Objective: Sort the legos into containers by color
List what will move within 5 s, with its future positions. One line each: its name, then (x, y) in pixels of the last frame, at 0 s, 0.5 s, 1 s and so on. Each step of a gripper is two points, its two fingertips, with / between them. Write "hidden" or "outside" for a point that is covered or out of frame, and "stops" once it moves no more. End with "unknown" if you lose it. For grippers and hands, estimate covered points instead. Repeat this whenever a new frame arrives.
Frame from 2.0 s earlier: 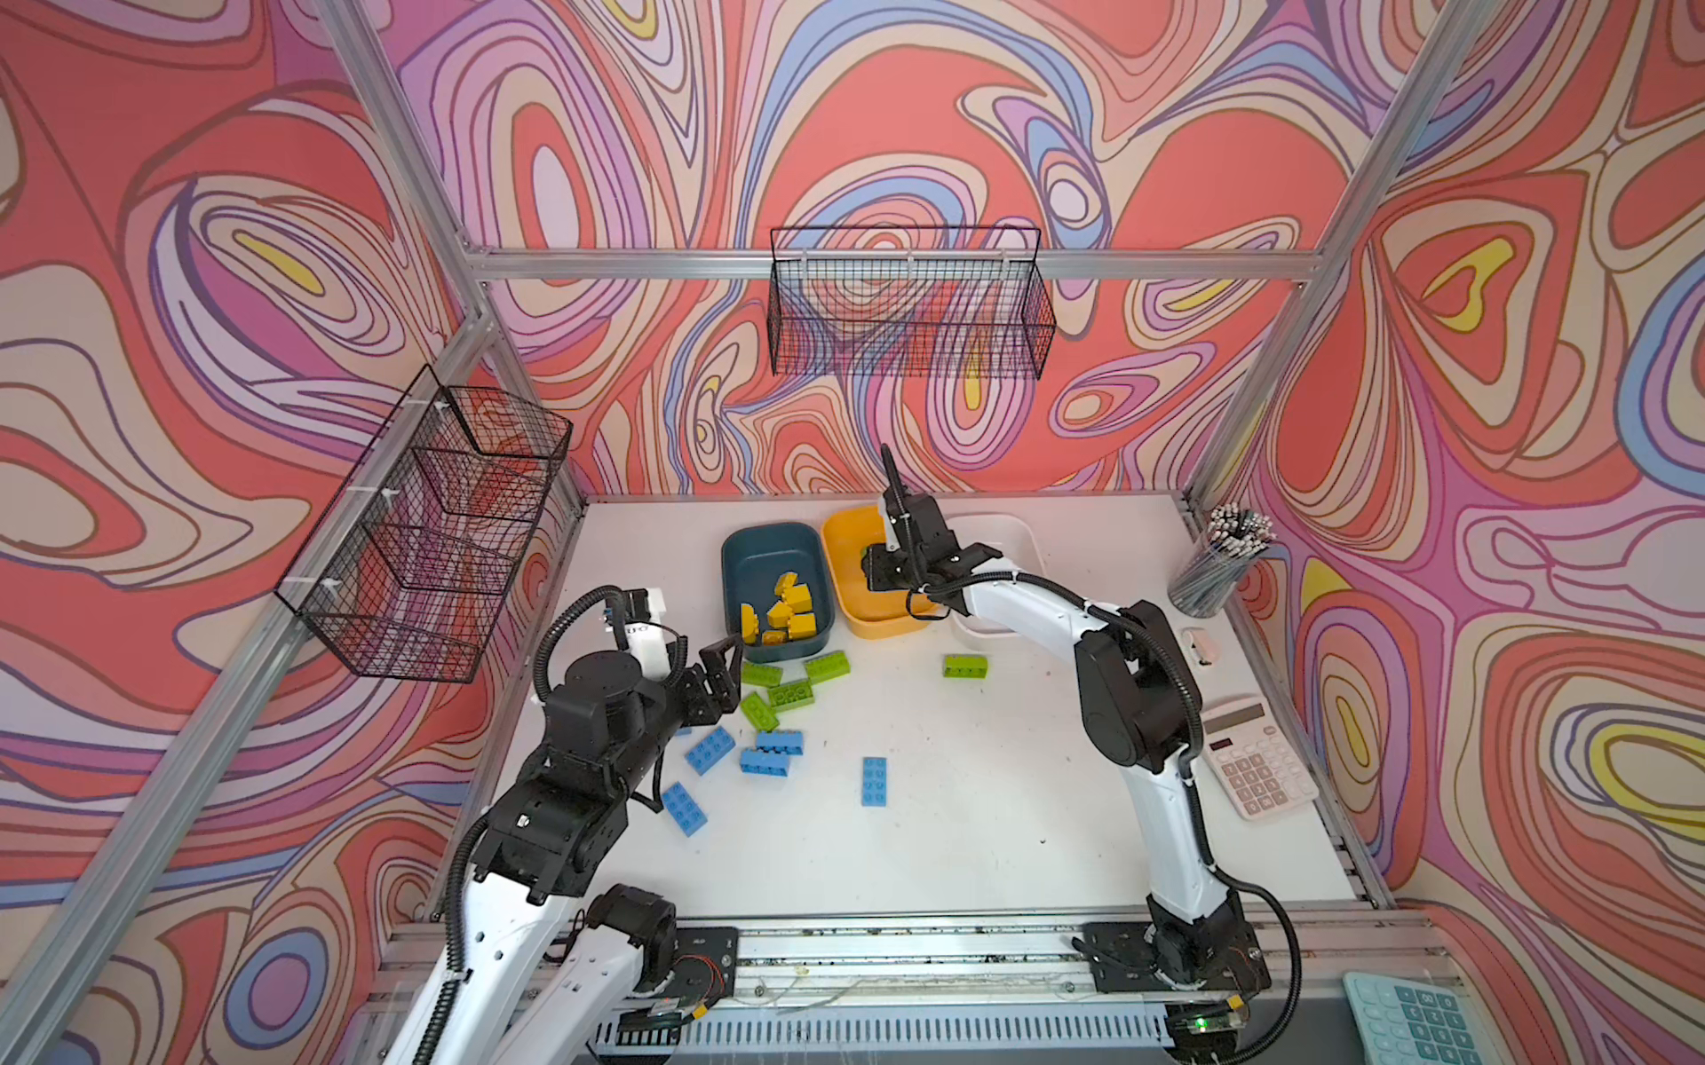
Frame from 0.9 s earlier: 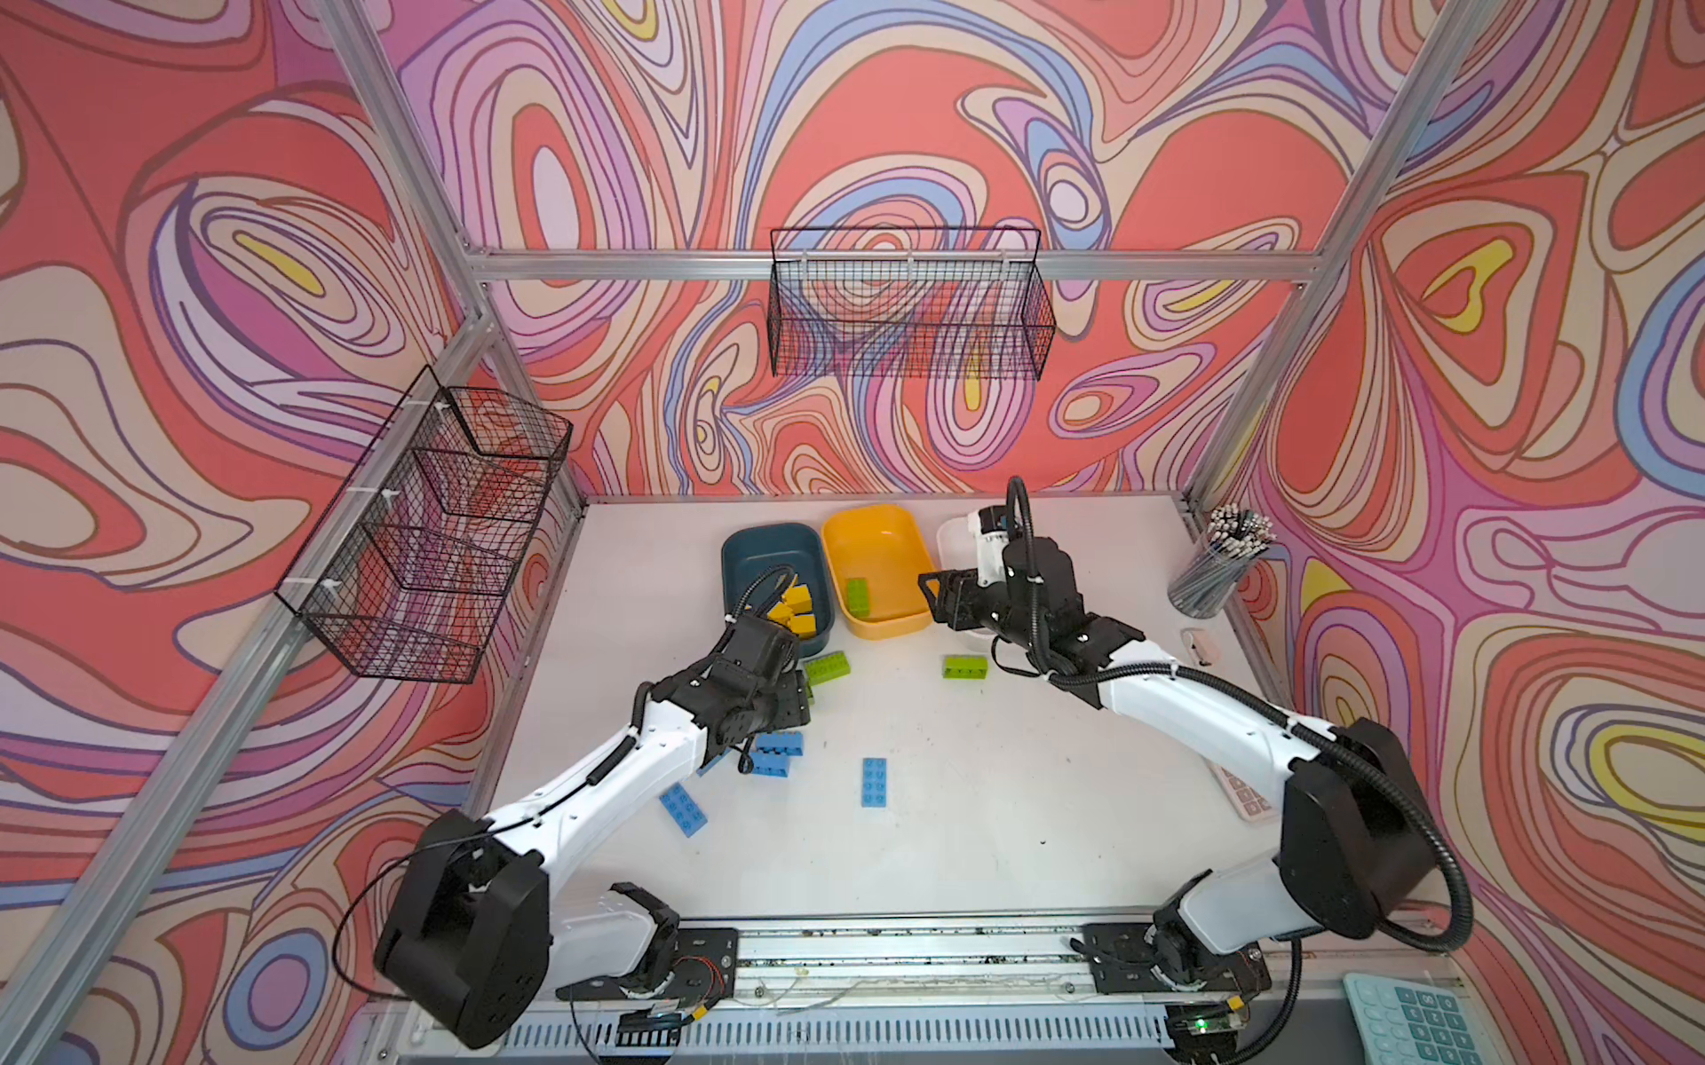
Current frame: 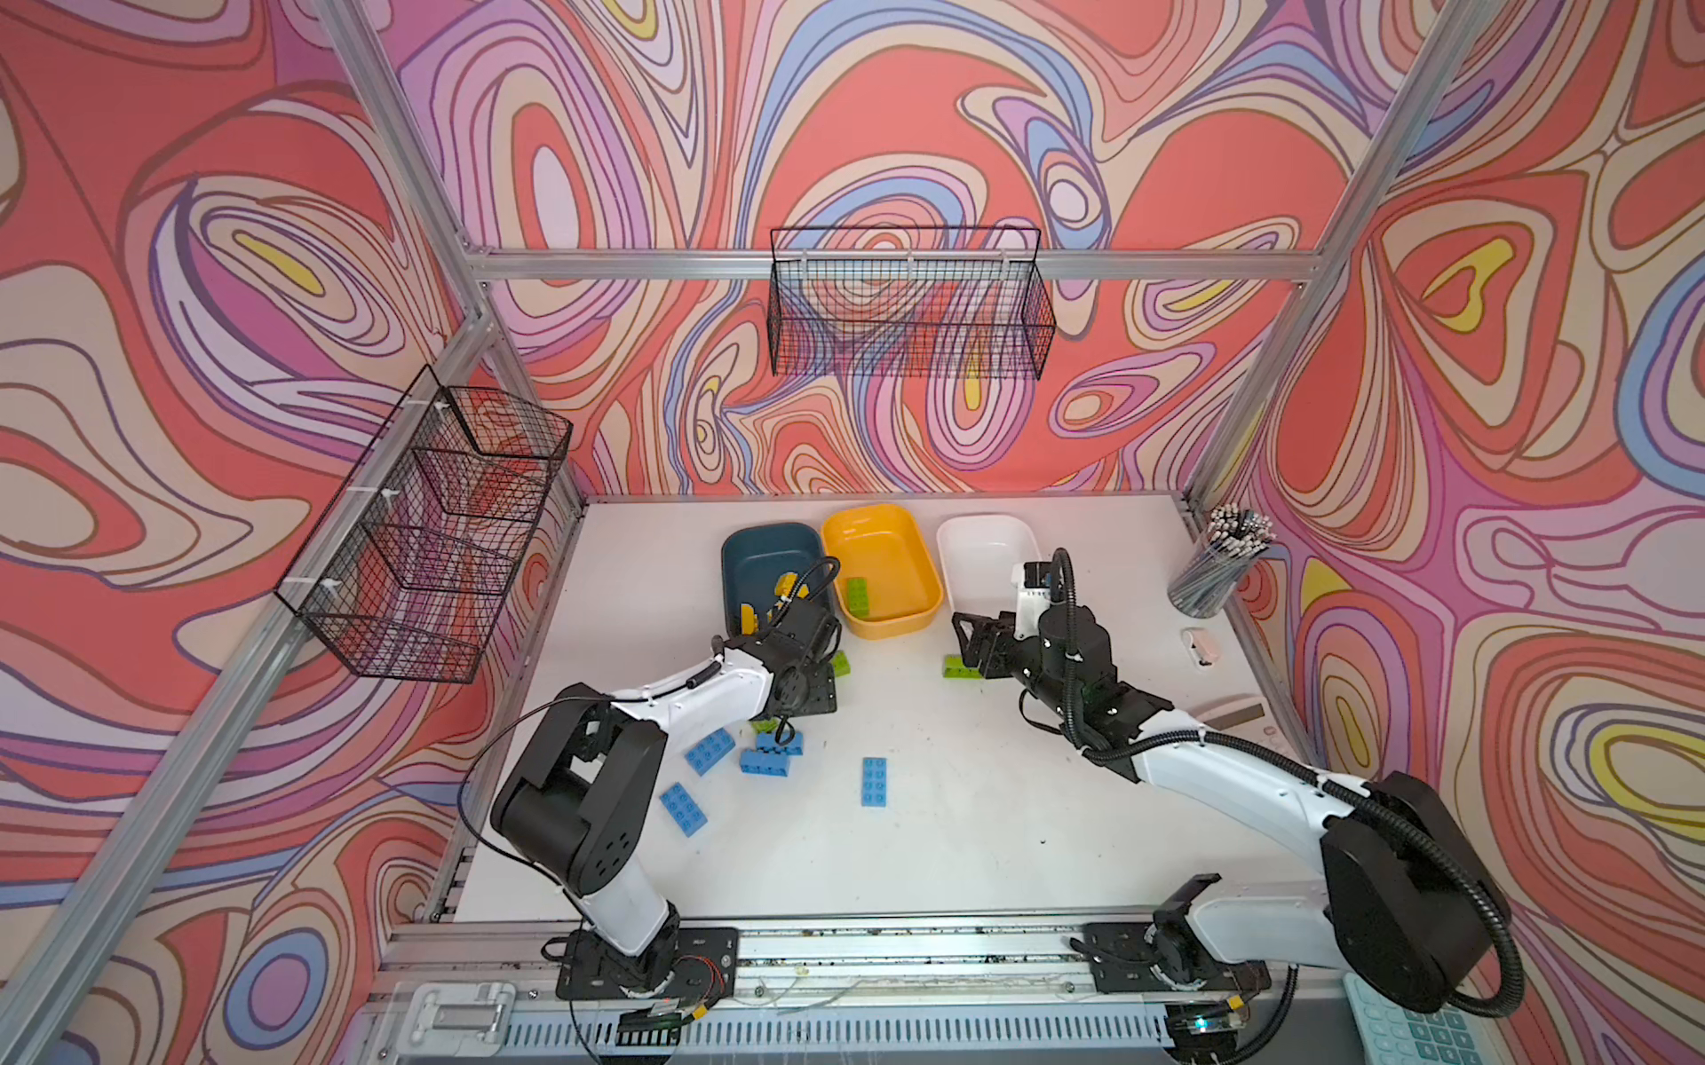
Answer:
robot's left gripper: (773, 700)/(823, 694) (763, 699)/(818, 694) (753, 679)/(816, 674) (753, 692)/(811, 688) (758, 700)/(812, 696) (772, 697)/(808, 694) (792, 639)/(831, 633) (846, 577)/(884, 574) (865, 584)/(908, 580) (845, 589)/(900, 585) (780, 586)/(845, 584)
robot's right gripper: (955, 617)/(998, 616) (954, 617)/(996, 617) (953, 617)/(996, 617) (953, 617)/(996, 616) (952, 618)/(995, 618) (952, 620)/(994, 620) (949, 622)/(991, 621) (949, 622)/(990, 621) (949, 622)/(991, 622) (951, 626)/(994, 625) (950, 659)/(999, 656)

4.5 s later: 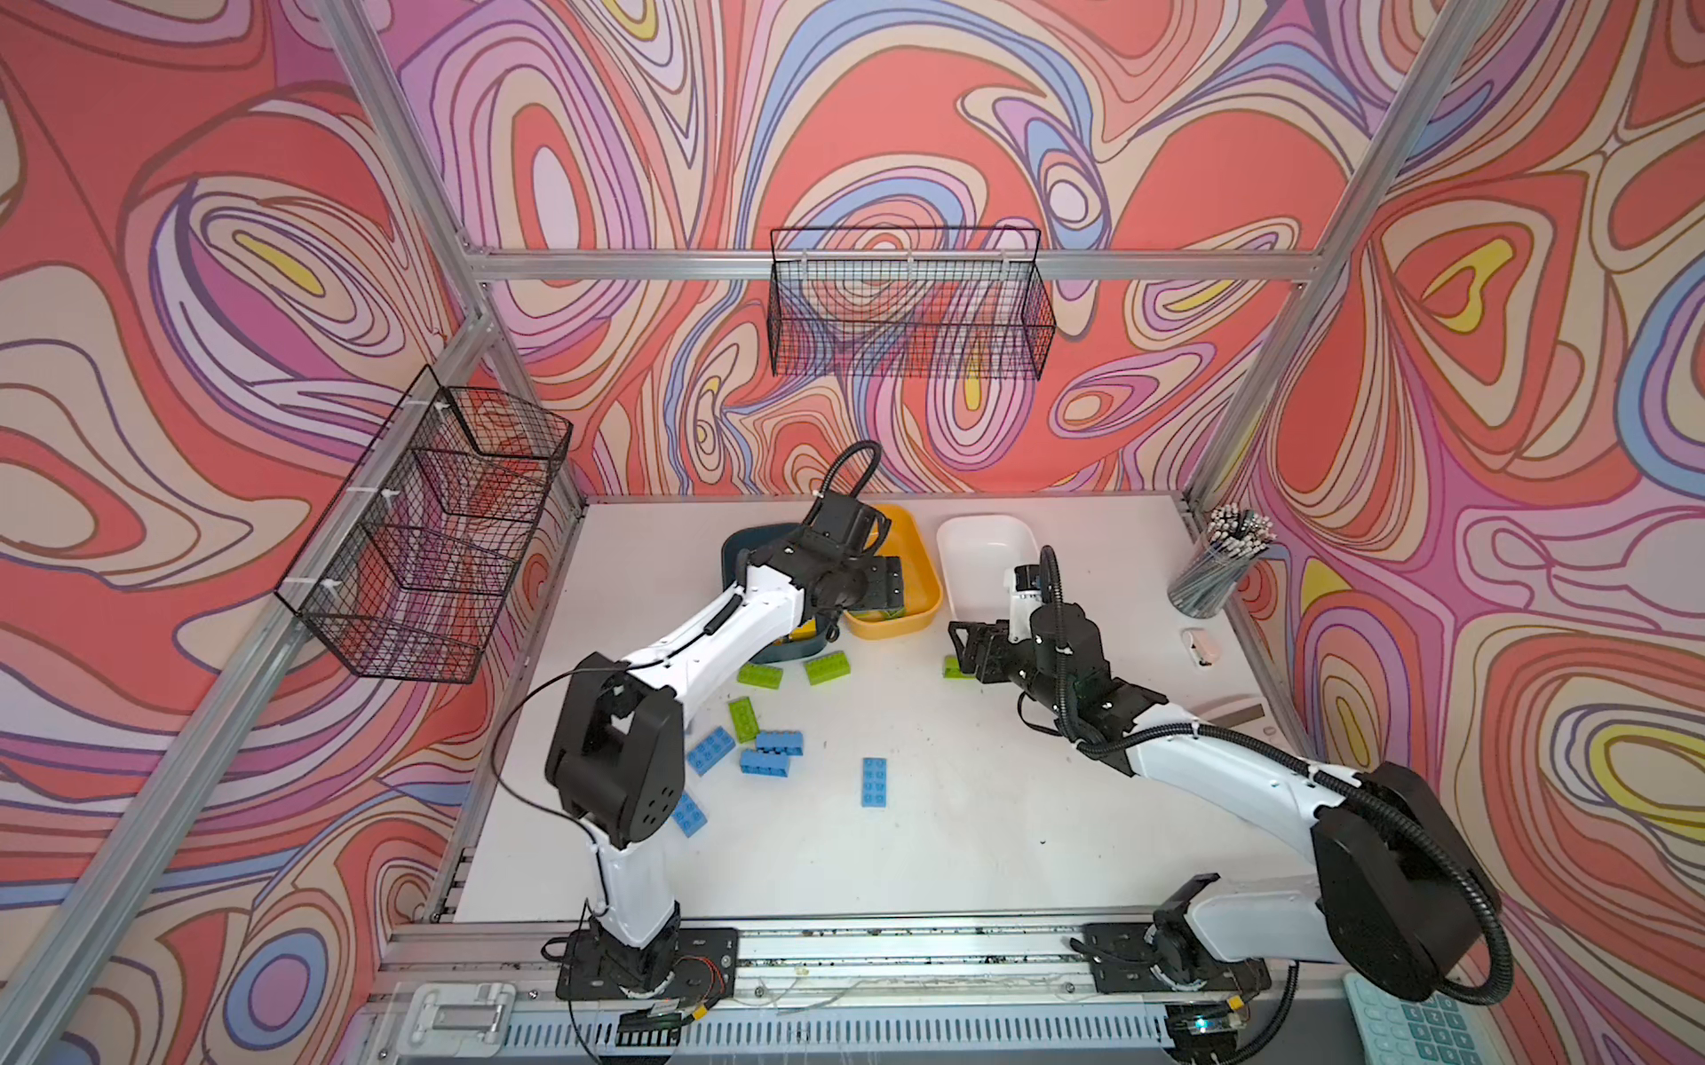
green lego brick: (964, 666) hidden hidden hidden hidden hidden hidden hidden (903, 586) hidden (906, 586)
robot's left gripper: (845, 589)/(900, 585) (780, 586)/(845, 584) (705, 642)/(779, 643) (707, 643)/(780, 646) (711, 646)/(784, 650) (713, 648)/(786, 651) (711, 648)/(783, 652) (712, 648)/(784, 652) (717, 650)/(788, 653) (728, 671)/(797, 670) (730, 726)/(794, 717)
robot's right gripper: (951, 626)/(994, 625) (950, 659)/(999, 656) (932, 669)/(984, 664) (925, 663)/(976, 662) (927, 662)/(964, 661) (895, 610)/(933, 608) (863, 578)/(899, 575) (857, 564)/(892, 561) (858, 554)/(906, 550) (889, 571)/(938, 566) (933, 652)/(980, 648)

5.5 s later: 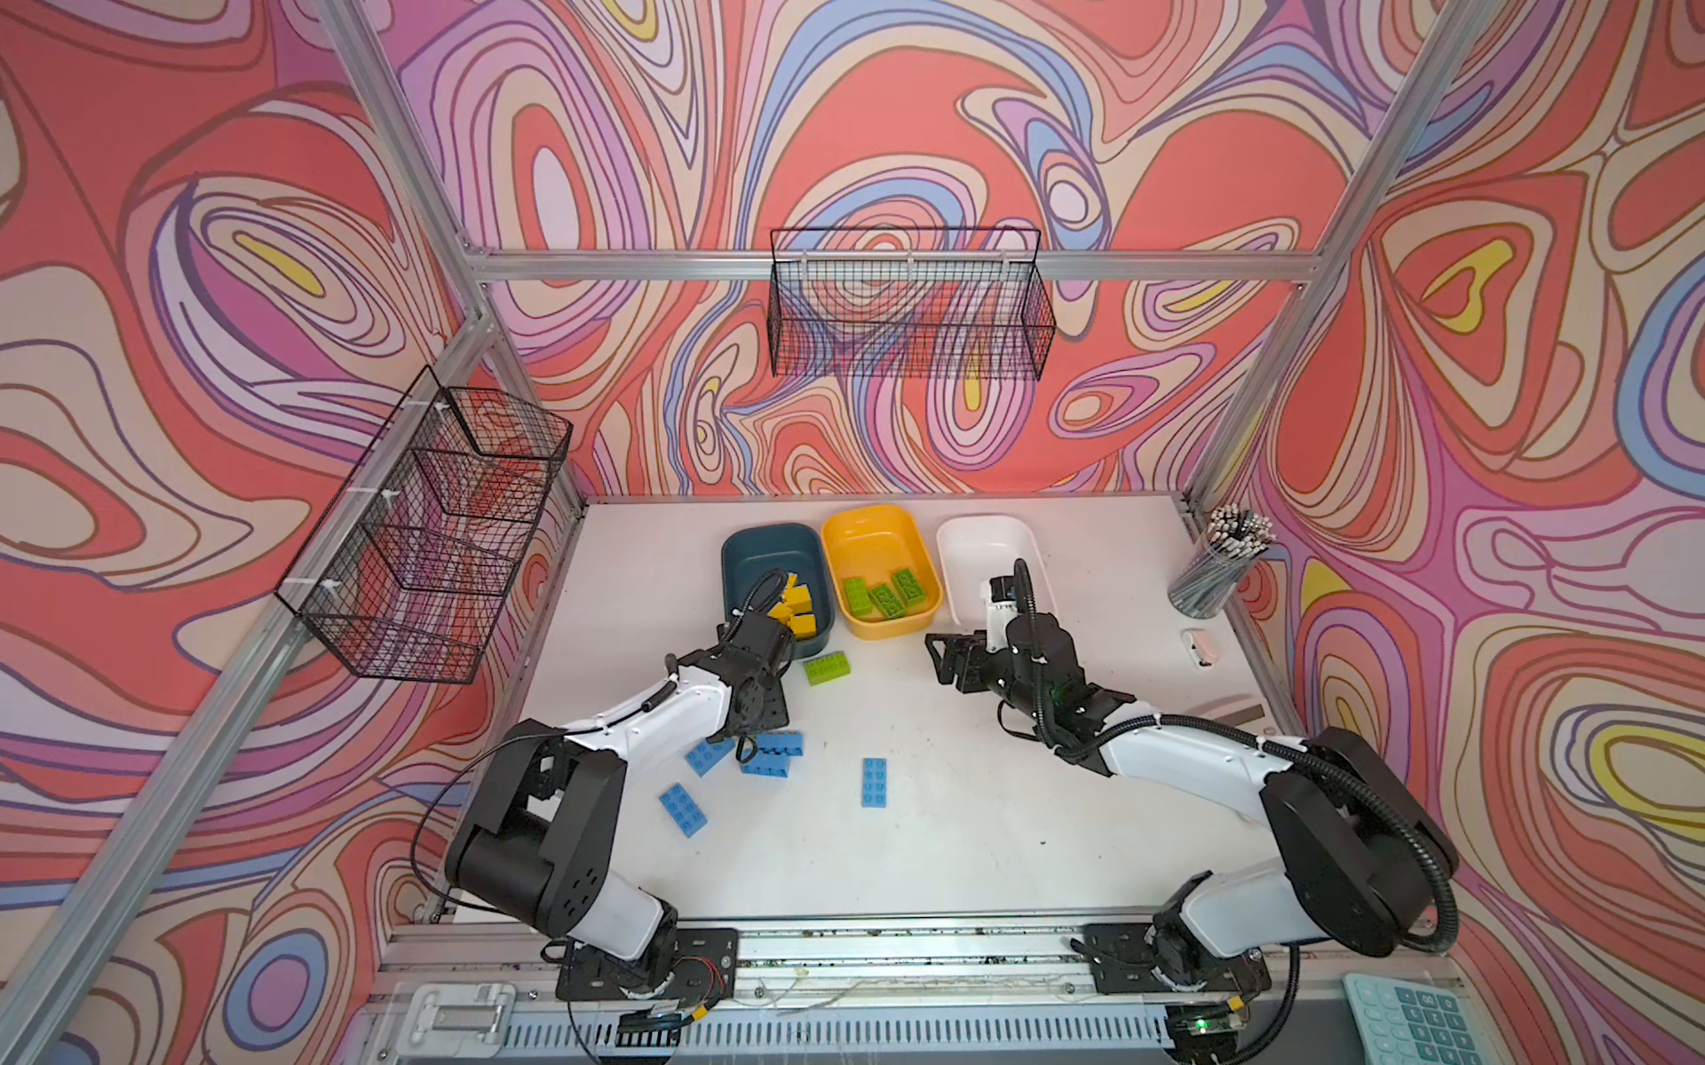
robot's left gripper: (727, 720)/(771, 710) (745, 718)/(772, 712) (756, 703)/(775, 699) (805, 583)/(824, 578) (876, 551)/(893, 546) (878, 556)/(917, 545) (833, 534)/(887, 520) (704, 570)/(776, 566) (642, 634)/(724, 635) (644, 644)/(726, 647) (646, 645)/(729, 650)
robot's right gripper: (927, 638)/(972, 635) (927, 638)/(971, 636) (927, 637)/(970, 635) (930, 647)/(972, 647) (938, 641)/(979, 642) (936, 640)/(977, 640) (903, 669)/(947, 659) (834, 696)/(878, 676) (810, 698)/(856, 679) (803, 676)/(848, 661) (813, 672)/(848, 662)

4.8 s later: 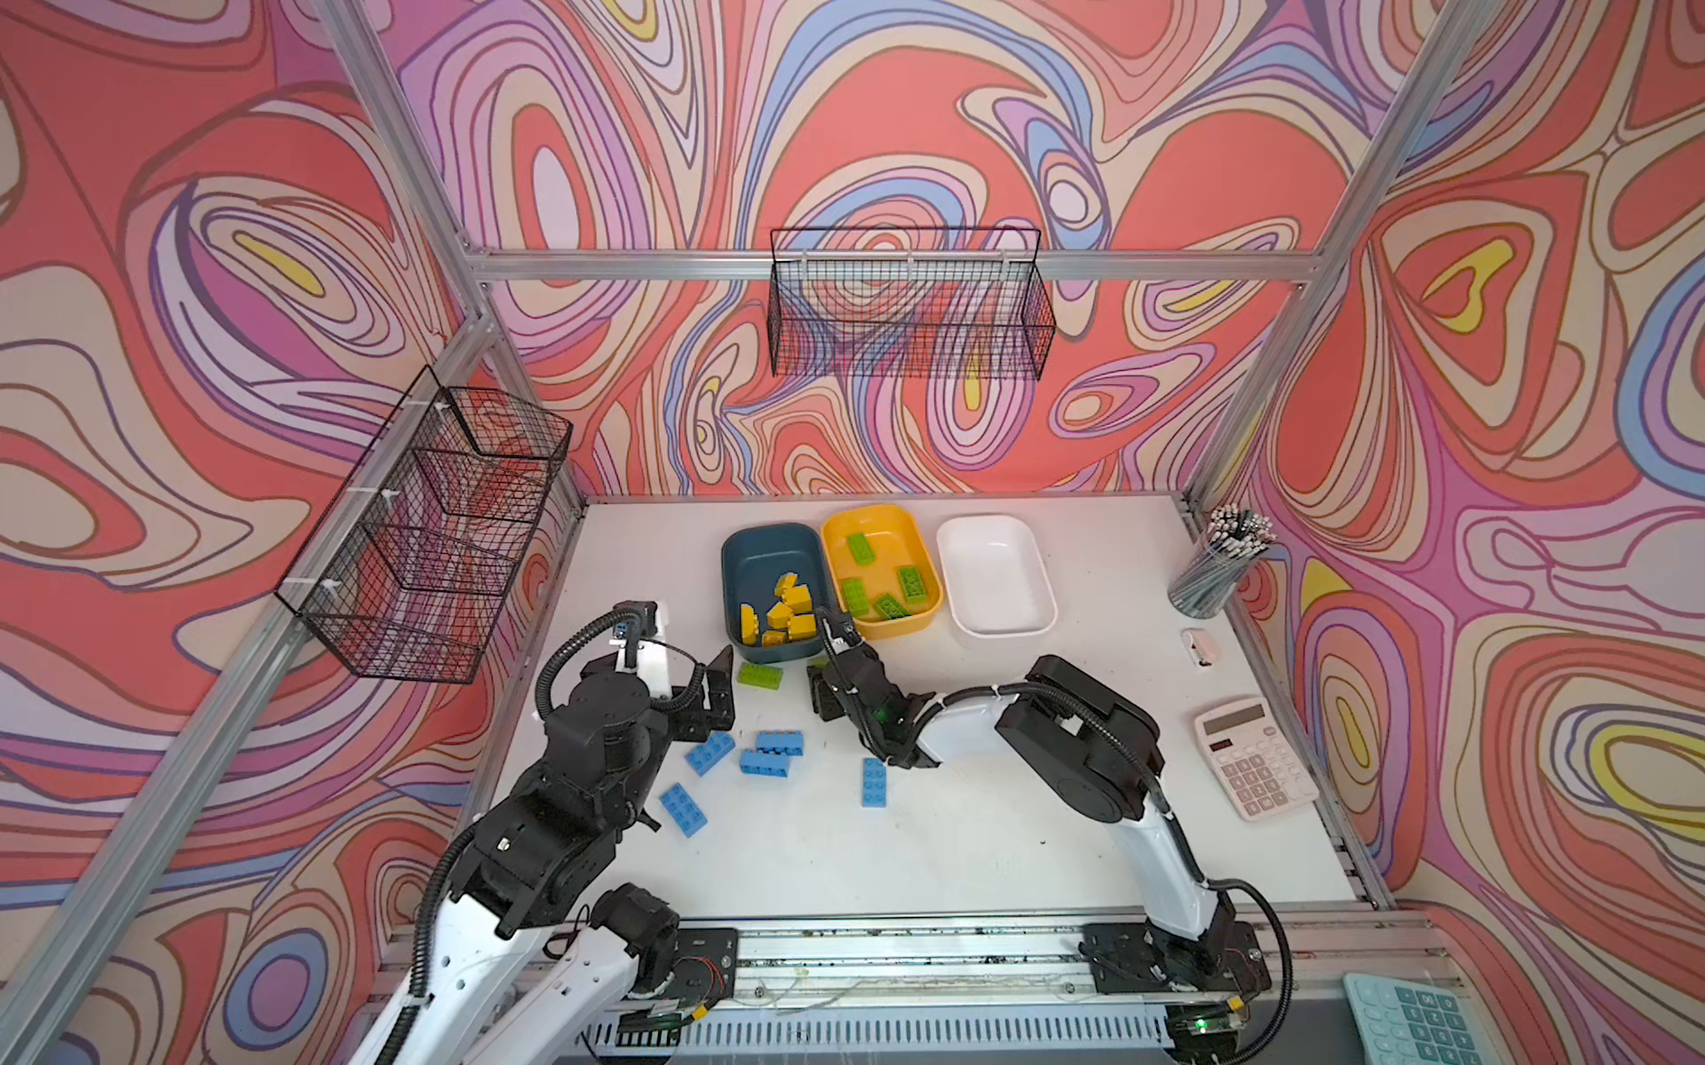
green lego brick: (828, 668) (838, 630) (847, 591) (863, 596) stops
robot's left gripper: (645, 645)/(728, 650) (649, 644)/(731, 650) (652, 645)/(735, 651) (659, 646)/(740, 654) (685, 655)/(760, 672) (722, 665)/(786, 691) (731, 680)/(788, 709) (734, 672)/(787, 696) (748, 665)/(783, 680) (742, 663)/(776, 676) (772, 582)/(809, 594)
robot's right gripper: (811, 671)/(846, 660) (825, 680)/(861, 668) (827, 599)/(865, 588) (863, 559)/(897, 555) (865, 572)/(908, 566) (918, 624)/(959, 619) (948, 655)/(986, 649) stops

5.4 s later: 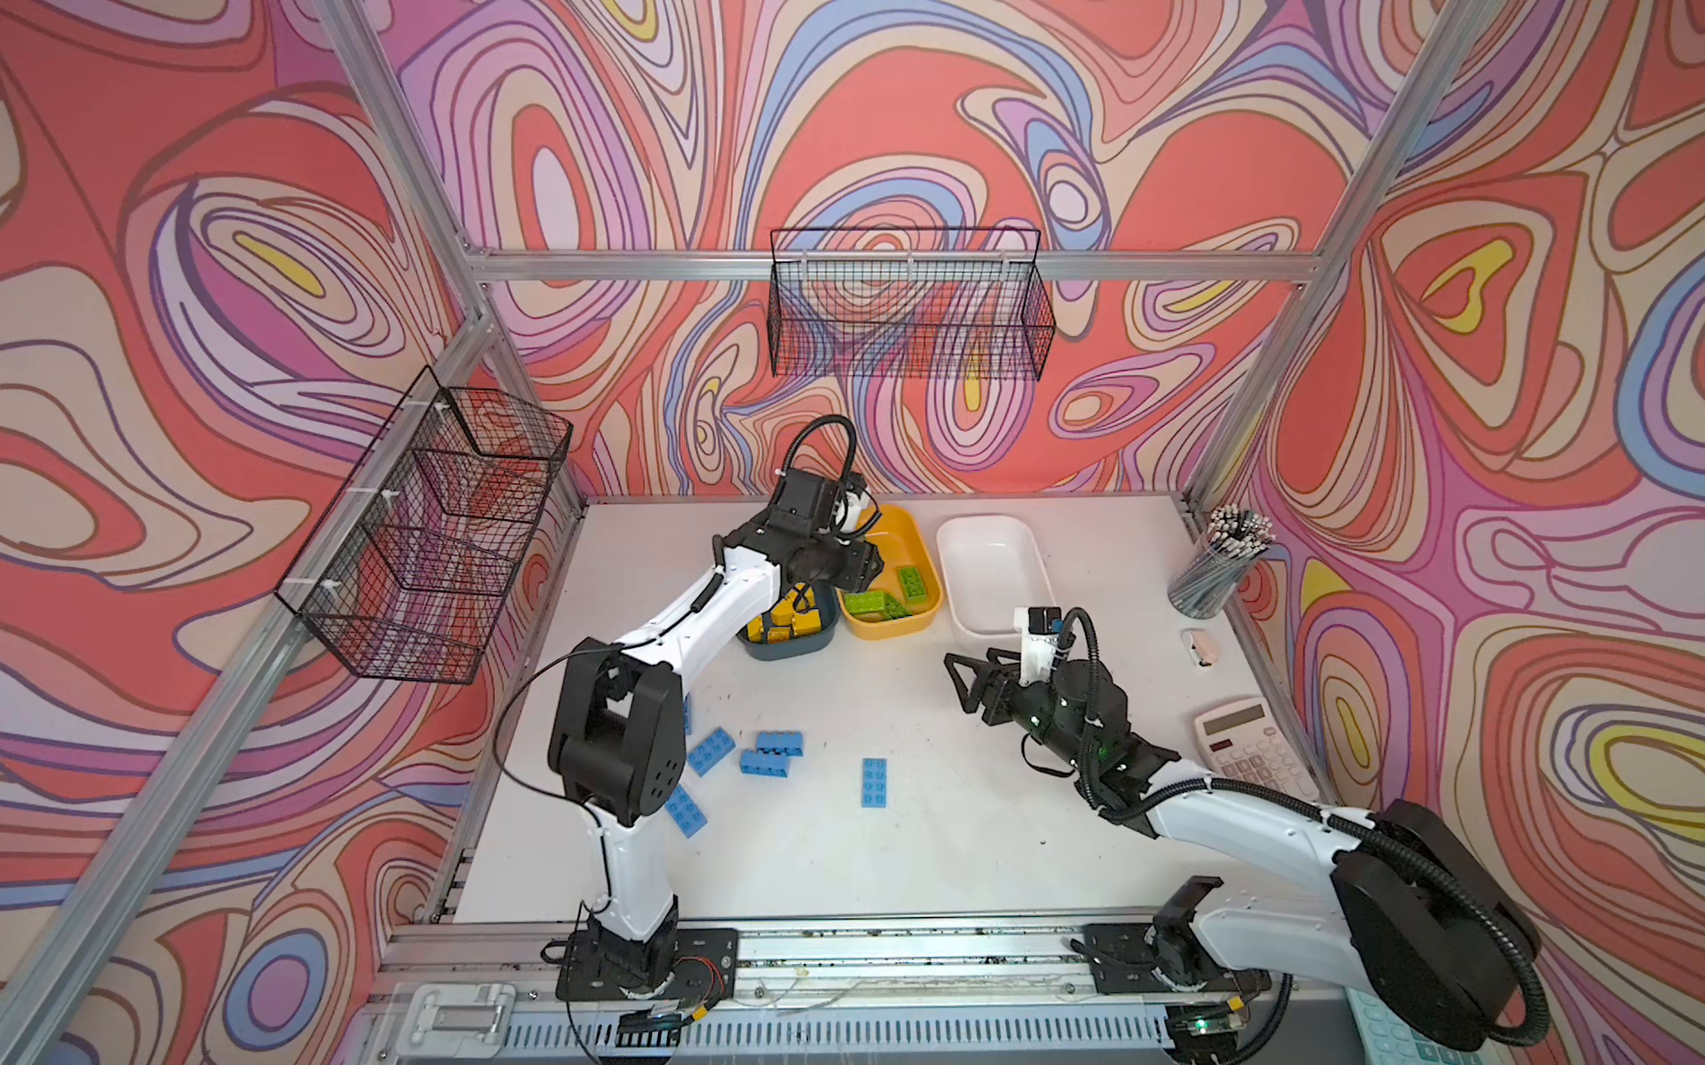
blue lego brick: (874, 780) (874, 780) (874, 780) (874, 780) (874, 780) hidden hidden (893, 682) (946, 582) (964, 603) (988, 610)
robot's left gripper: (844, 553)/(878, 564) (860, 548)/(899, 559) (833, 537)/(892, 557) (721, 538)/(796, 543) (642, 611)/(723, 604) (636, 620)/(718, 611) (635, 619)/(717, 610) (644, 625)/(724, 616) (674, 629)/(751, 626) (684, 630)/(760, 629) (697, 648)/(770, 648)
robot's right gripper: (947, 657)/(985, 653) (946, 658)/(985, 654) (935, 660)/(976, 655) (882, 730)/(928, 713) (860, 777)/(908, 755) (861, 788)/(896, 772) (867, 785)/(884, 778) (882, 676)/(898, 672) (949, 560)/(964, 560) (960, 573)/(982, 577) (961, 575)/(994, 581)

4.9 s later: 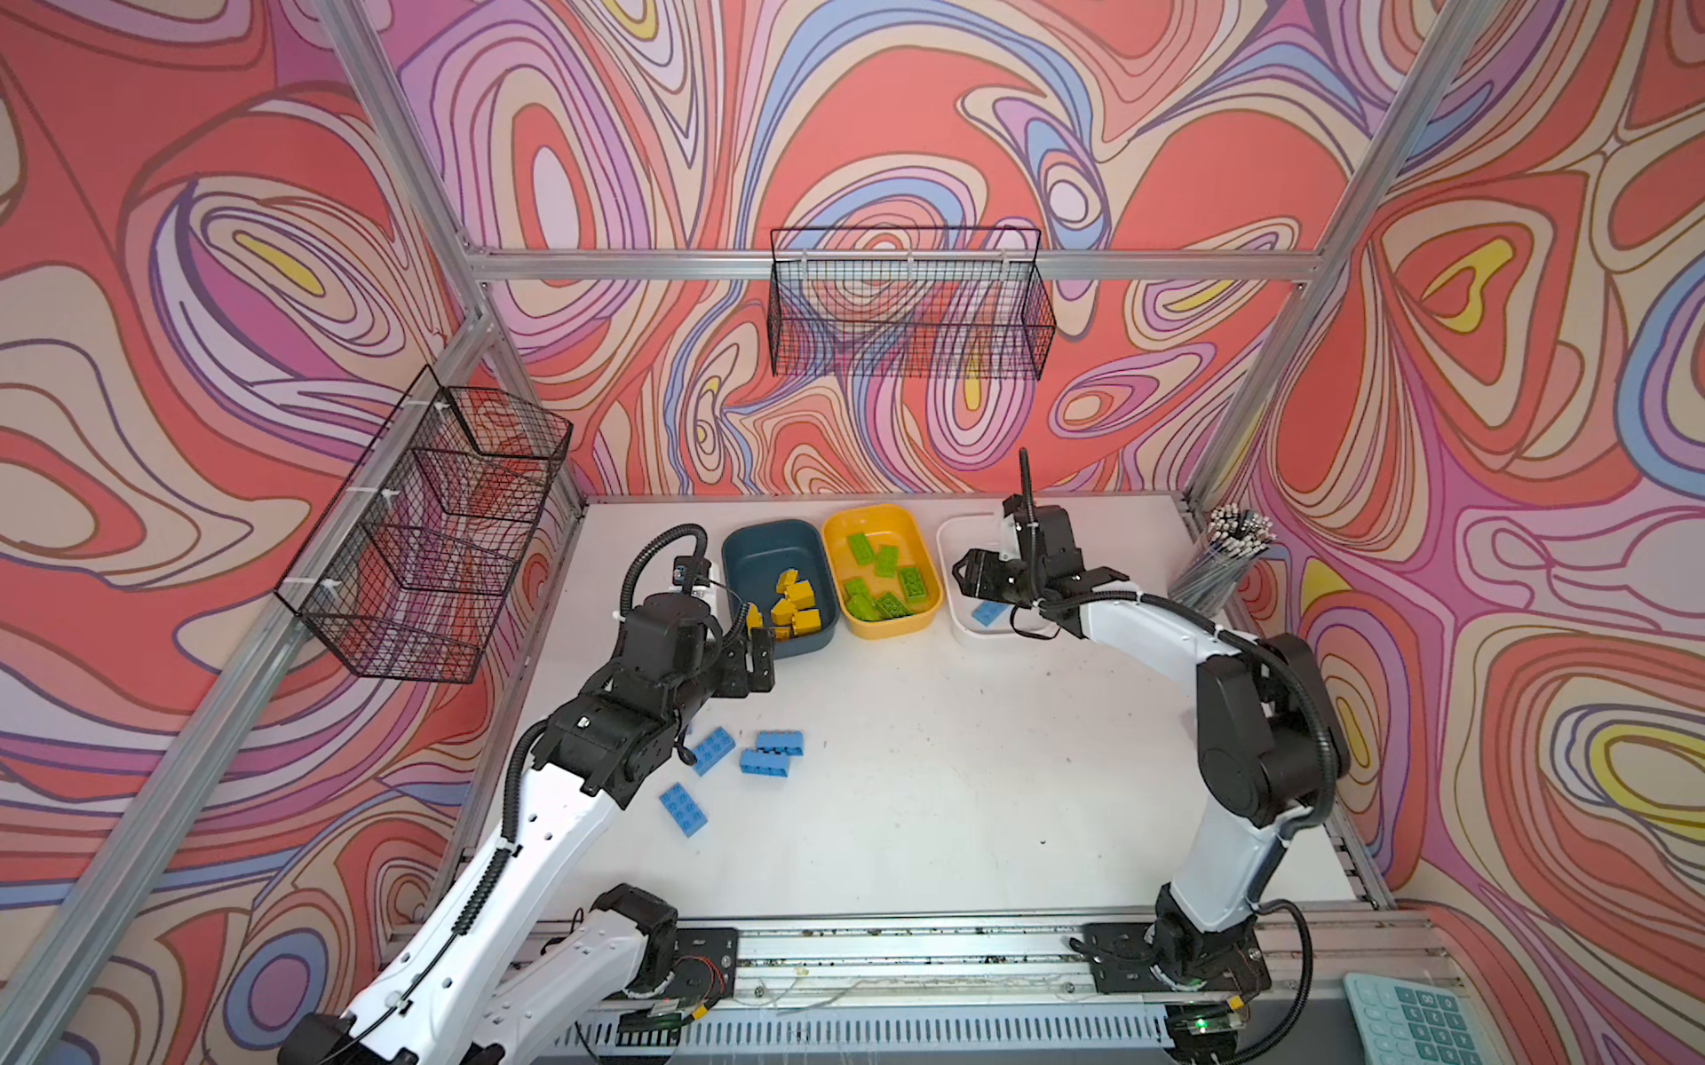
blue lego brick: (765, 761) (765, 761) (765, 761) (765, 761) hidden hidden hidden hidden (1002, 607) stops
robot's left gripper: (695, 634)/(770, 635) (713, 724)/(774, 720) (727, 756)/(787, 752) (735, 769)/(794, 768) (746, 759)/(787, 761) (783, 690)/(826, 690) (871, 602)/(910, 601) (967, 577)/(1002, 573) (976, 576)/(1023, 568) (928, 541)/(987, 534) (803, 535)/(872, 537)
robot's right gripper: (955, 570)/(988, 575) (968, 589)/(1001, 595) (967, 609)/(998, 614) (966, 608)/(996, 614) (966, 607)/(995, 613) (966, 610)/(995, 616) (987, 621)/(1016, 629) (1005, 614)/(1032, 623) (1005, 613)/(1032, 621) (963, 613)/(995, 611) (871, 684)/(901, 664)

